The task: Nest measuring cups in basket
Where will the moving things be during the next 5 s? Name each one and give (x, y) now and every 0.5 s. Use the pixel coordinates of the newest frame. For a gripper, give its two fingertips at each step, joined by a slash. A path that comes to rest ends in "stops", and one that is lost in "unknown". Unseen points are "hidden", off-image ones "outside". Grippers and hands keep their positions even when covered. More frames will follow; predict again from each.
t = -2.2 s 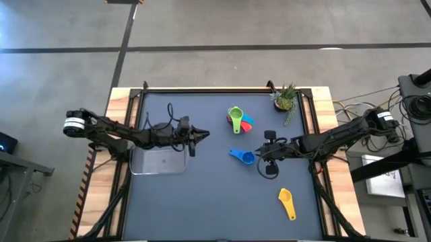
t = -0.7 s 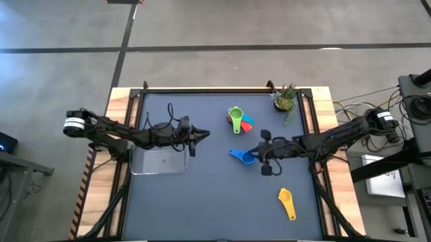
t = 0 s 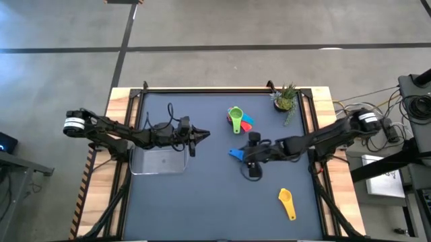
dark blue measuring cup: (242, 156) (243, 156) (245, 160) (250, 169) hidden hidden (249, 174) (249, 174) (250, 174) (250, 171) (249, 166)
robot's right gripper: (239, 160)/(239, 151) (234, 159)/(235, 151) (236, 157)/(238, 149) (244, 178)/(242, 173) (248, 182)/(245, 177) (249, 183)/(244, 172) (257, 169)/(259, 159) (260, 171)/(264, 164) (260, 171)/(263, 164) (260, 165)/(261, 163) (248, 155)/(248, 153)

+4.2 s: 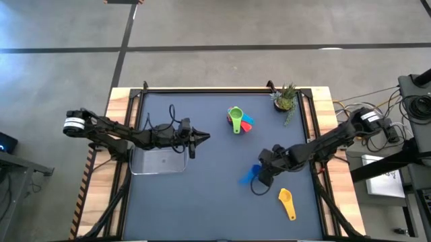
dark blue measuring cup: (251, 174) (250, 169) (249, 164) (250, 162) (250, 162) (250, 162) (249, 161) (249, 160) (247, 130) (243, 117) (241, 114)
robot's right gripper: (260, 170)/(263, 165) (257, 158)/(257, 158) (246, 156)/(246, 151) (251, 167)/(255, 156) (251, 170)/(257, 157) (249, 172)/(256, 159) (253, 167)/(256, 159) (253, 165)/(255, 159) (248, 140)/(251, 135) (244, 120)/(248, 116) (239, 121)/(244, 116)

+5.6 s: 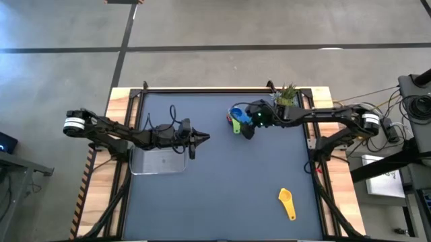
yellow measuring cup: (287, 202) (287, 202) (287, 202) (287, 202) (288, 202) (286, 195) (262, 167) (247, 130) (242, 120) (238, 118) (238, 118)
robot's right gripper: (240, 124)/(246, 116) (252, 159)/(254, 148) (278, 189)/(276, 176) (288, 194)/(290, 182) (289, 194)/(291, 185) (286, 190)/(286, 190) (261, 157)/(261, 157) (247, 114)/(247, 114) (239, 109)/(239, 109) (238, 107)/(238, 103) (245, 117)/(247, 111)

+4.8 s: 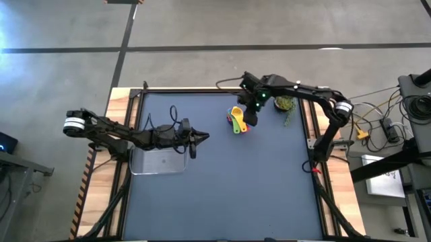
robot's left gripper: (209, 135)/(209, 136) (209, 137)/(210, 137) (226, 139)/(226, 140) (233, 136)/(233, 137) (240, 137)/(240, 138) (247, 140)/(247, 141) (238, 138)/(238, 139) (221, 125)/(221, 125) (225, 127)/(225, 127) stops
robot's right gripper: (244, 119)/(245, 113) (248, 116)/(250, 110) (248, 121)/(252, 112) (244, 123)/(248, 113) (242, 125)/(247, 115) (238, 129)/(242, 119) (240, 129)/(244, 119) (250, 116)/(255, 107) (253, 116)/(253, 116) (249, 121)/(249, 121) (243, 125)/(243, 125)

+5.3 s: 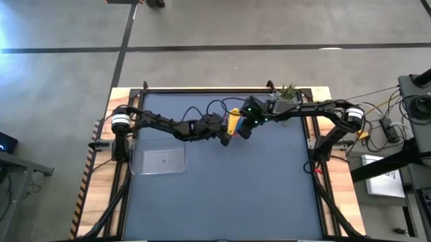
robot's left gripper: (228, 127)/(228, 127) (225, 129)/(225, 129) (223, 128)/(223, 128) (229, 132)/(230, 134) (229, 121)/(237, 133) (225, 121)/(235, 134) (224, 117)/(233, 130) (224, 121)/(233, 132) (229, 124)/(232, 128) stops
robot's right gripper: (241, 124)/(241, 124) (242, 124)/(242, 124) (245, 124)/(246, 122) (251, 127)/(253, 123) (259, 132)/(259, 129) (260, 133)/(260, 130) stops

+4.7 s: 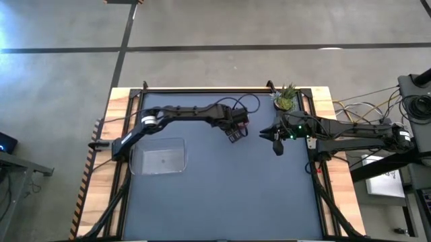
dark blue measuring cup: hidden hidden (209, 127) (185, 135) (168, 136) (167, 145) (166, 152) (165, 156) (165, 160) stops
yellow measuring cup: hidden hidden (209, 126) (185, 133) (168, 134) (166, 144) (165, 151) (165, 155) (165, 159) stops
green measuring cup: hidden hidden (210, 128) (185, 135) (169, 136) (167, 146) (166, 153) (165, 157) (165, 160) stops
light blue measuring cup: hidden hidden (210, 129) (185, 136) (169, 138) (167, 147) (166, 154) (166, 158) (166, 161) stops
red measuring cup: (237, 122) (225, 126) (210, 130) (186, 137) (170, 139) (168, 148) (167, 155) (167, 159) (167, 162) stops
purple measuring cup: hidden hidden (211, 133) (187, 140) (171, 143) (169, 151) (168, 158) (168, 160) stops
robot's left gripper: (228, 123)/(231, 127) (224, 125)/(227, 129) (200, 132)/(203, 136) (177, 140)/(180, 144) (160, 140)/(162, 145) (157, 151)/(159, 156) (158, 156)/(160, 161) (158, 159)/(160, 163) (155, 162)/(159, 170) (163, 151)/(167, 160) (170, 141)/(171, 146)

